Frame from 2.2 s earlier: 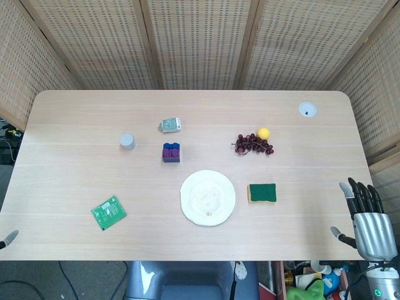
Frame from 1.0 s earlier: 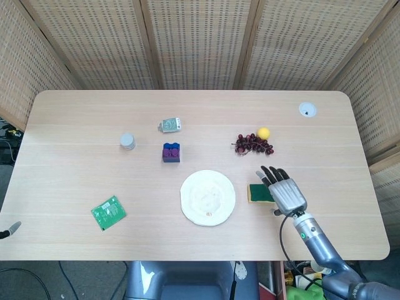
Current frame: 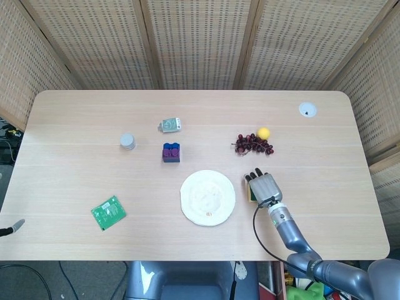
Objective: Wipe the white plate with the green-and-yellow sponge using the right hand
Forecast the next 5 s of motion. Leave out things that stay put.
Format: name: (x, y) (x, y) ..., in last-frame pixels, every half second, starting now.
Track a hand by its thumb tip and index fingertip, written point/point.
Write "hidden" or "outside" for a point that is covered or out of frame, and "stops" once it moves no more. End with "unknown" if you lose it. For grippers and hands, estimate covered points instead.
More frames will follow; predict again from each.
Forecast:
green-and-yellow sponge: (262, 193) (254, 195) (241, 202) (215, 220) (203, 220) (197, 217) (197, 215) (199, 215) (202, 214) (207, 214) (207, 216)
left robot hand: (24, 220)/(0, 179) (27, 222)/(4, 177) (29, 222)/(8, 175) (31, 222)/(11, 175) (31, 221)/(11, 175) (30, 220)/(11, 174) (30, 220)/(10, 173) (30, 220)/(11, 174) (32, 221)/(13, 175) (34, 221)/(16, 175) (34, 221)/(17, 175)
right robot hand: (258, 202)/(246, 177) (251, 206)/(239, 184) (239, 213)/(227, 194) (214, 230)/(199, 214) (201, 229)/(186, 213) (195, 226)/(181, 210) (194, 224)/(181, 208) (196, 223)/(184, 208) (199, 222)/(187, 207) (204, 222)/(192, 207) (204, 224)/(192, 209)

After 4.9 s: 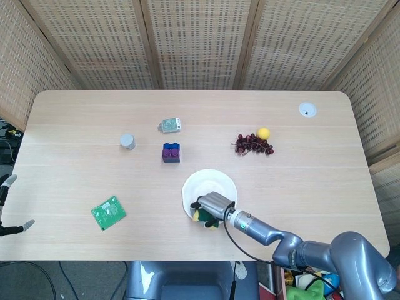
green-and-yellow sponge: (207, 216) (208, 216) (202, 212) (202, 216) (199, 214) (196, 211) (199, 212) (208, 198) (249, 180) (260, 186) (256, 191)
right robot hand: (204, 224)/(192, 209) (204, 223)/(193, 209) (198, 220)/(187, 205) (199, 224)/(187, 209) (197, 222)/(185, 207) (193, 219)/(182, 204) (196, 220)/(185, 206) (205, 207)/(194, 191) (246, 190)/(236, 172) (258, 196)/(248, 178) (258, 202)/(242, 165)

